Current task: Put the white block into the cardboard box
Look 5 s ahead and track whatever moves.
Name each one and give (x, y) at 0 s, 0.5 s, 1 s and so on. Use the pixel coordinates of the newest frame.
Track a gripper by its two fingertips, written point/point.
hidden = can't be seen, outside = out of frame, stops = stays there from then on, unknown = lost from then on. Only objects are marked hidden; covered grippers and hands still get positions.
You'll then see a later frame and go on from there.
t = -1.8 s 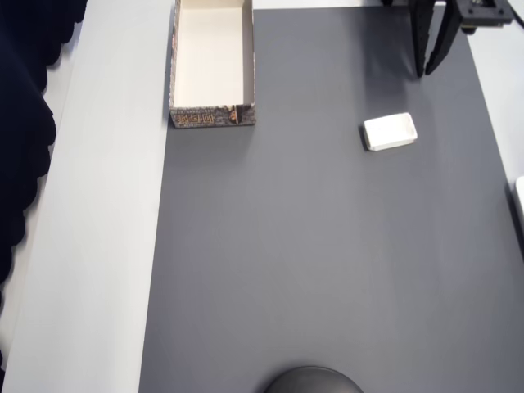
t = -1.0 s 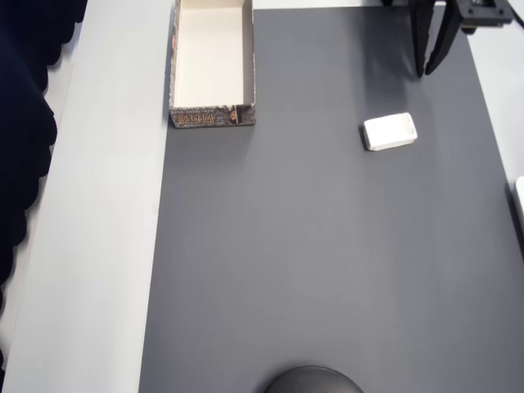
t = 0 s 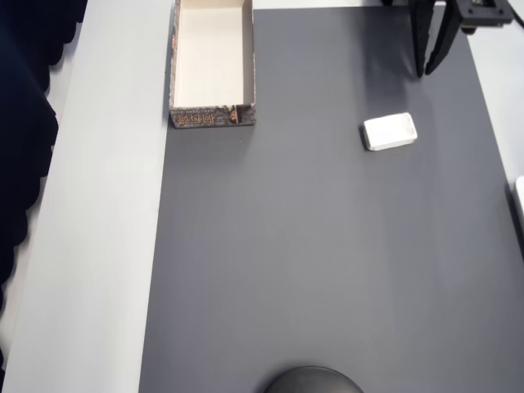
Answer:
black robot gripper: (420, 76)/(427, 74) (420, 76)/(427, 74) (420, 76)/(428, 74) (418, 71)/(425, 69) (407, 57)/(415, 56) (401, 74)/(409, 72) (394, 101)/(401, 99) (390, 109)/(399, 107) (391, 111)/(398, 108) (398, 119)/(401, 114) (402, 124)/(402, 116)

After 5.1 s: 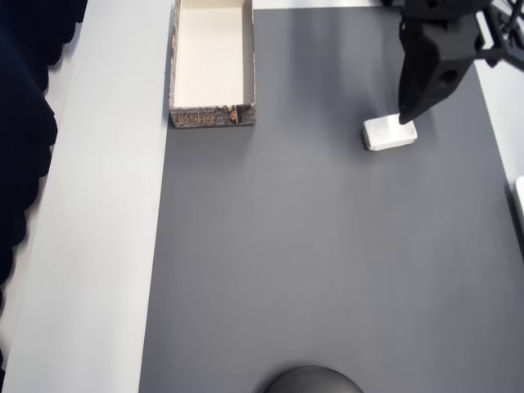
black robot gripper: (402, 124)/(402, 115) (398, 128)/(391, 87) (396, 136)/(384, 76) (394, 147)/(382, 87) (392, 154)/(380, 94) (391, 156)/(379, 95) (390, 158)/(379, 102) (389, 161)/(378, 110) (389, 161)/(378, 112) (390, 160)/(379, 114) (388, 154)/(380, 117)

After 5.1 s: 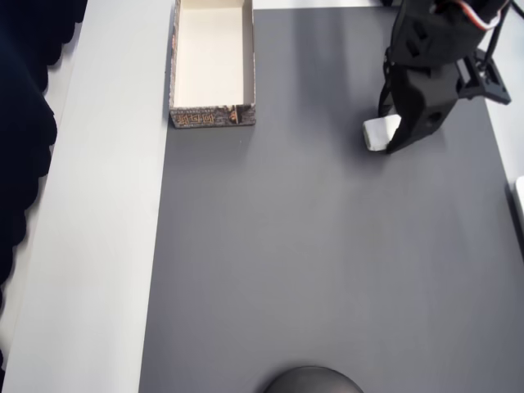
white block: (390, 132) (390, 131) (391, 132) (384, 101) (377, 70) (343, 38) (290, 8) (245, 4) (224, 11) (220, 26) (216, 41)
black robot gripper: (387, 152)/(381, 117) (385, 149)/(382, 115) (386, 150)/(382, 116) (374, 114)/(383, 87) (362, 77)/(383, 58) (347, 57)/(374, 43) outside outside outside outside (202, 47)/(227, 47)

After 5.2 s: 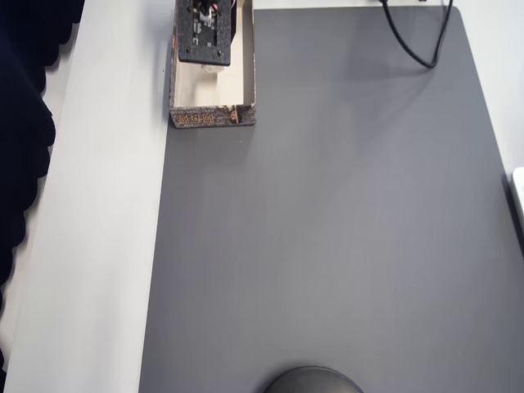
white block: (215, 47) (212, 54) (211, 57) (211, 60) (212, 64) (213, 69) stops
black robot gripper: (202, 47)/(227, 47) (200, 55)/(224, 55) (198, 58)/(224, 58) (199, 50)/(226, 51) (201, 39)/(231, 41) (203, 27)/(236, 31) outside outside outside outside (415, 44)/(423, 41)

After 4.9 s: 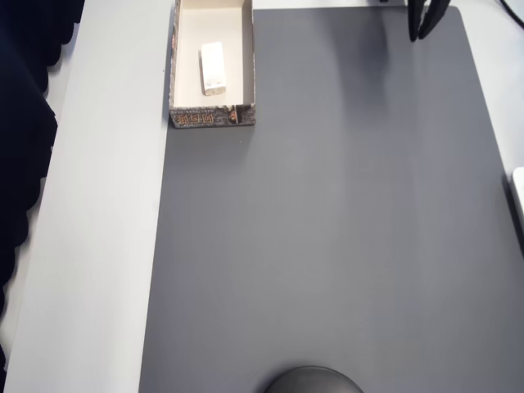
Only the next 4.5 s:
black robot gripper: (413, 41)/(421, 38) (426, 56)/(433, 53) (435, 67)/(442, 63) (427, 73)/(434, 70) (422, 72)/(430, 68) (417, 70)/(425, 67) (414, 70)/(422, 67) stops

